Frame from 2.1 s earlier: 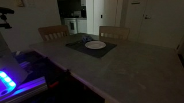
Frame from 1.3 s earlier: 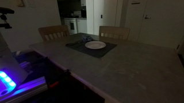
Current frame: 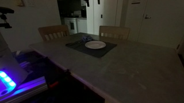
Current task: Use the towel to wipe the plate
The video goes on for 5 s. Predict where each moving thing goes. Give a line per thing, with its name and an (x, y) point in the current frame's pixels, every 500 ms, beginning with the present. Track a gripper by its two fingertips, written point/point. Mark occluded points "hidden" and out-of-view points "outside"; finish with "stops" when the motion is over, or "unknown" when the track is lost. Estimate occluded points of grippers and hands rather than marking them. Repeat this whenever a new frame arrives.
gripper: (99, 5)/(89, 7) (96, 15)/(87, 16) (95, 22)/(88, 22) (90, 27)/(85, 26) (87, 32)/(82, 31) (88, 35)/(83, 34) (87, 36)/(82, 35) (86, 35)/(81, 35) (87, 37)/(82, 37) (88, 37)/(83, 37) (87, 39)/(84, 39)

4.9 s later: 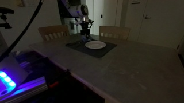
blue towel: (87, 39) (87, 38) (88, 37) (93, 34) (97, 36) (95, 39) (92, 43) (91, 44) (92, 45) (97, 45) (100, 43)
gripper: (87, 39)/(83, 39) (86, 39)/(85, 40) (86, 37)/(86, 37) (91, 34)/(90, 34) (96, 34)/(96, 34) (92, 41)/(92, 41) (89, 44)/(88, 44) (88, 46)/(88, 46) (89, 47)/(89, 47) (95, 48)/(95, 48) (97, 45)/(96, 45)

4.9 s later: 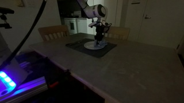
blue towel: (100, 43) (95, 42) (91, 43) (90, 44) (95, 45) (96, 44) (92, 43) (92, 43) (91, 44) (93, 44) (93, 42)
gripper: (97, 45)/(97, 45) (92, 43)/(91, 43) (87, 44)/(86, 44) (87, 46)/(86, 46) (93, 47)/(92, 47) (93, 45)/(93, 45) (89, 44)/(88, 44) (87, 45)/(86, 45) (88, 47)/(87, 47) (91, 46)/(91, 46) (95, 43)/(95, 43)

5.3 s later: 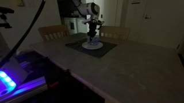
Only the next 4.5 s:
blue towel: (93, 41) (87, 42) (89, 43) (93, 42) (97, 40) (93, 39) (89, 38) (86, 38) stops
gripper: (91, 41)/(90, 41) (84, 42)/(84, 42) (86, 45)/(86, 44) (92, 45)/(92, 45) (95, 40)/(94, 40) (90, 35)/(89, 35) (85, 35)/(84, 35) (85, 39)/(84, 39) (85, 40)/(85, 40) (87, 37)/(84, 37)

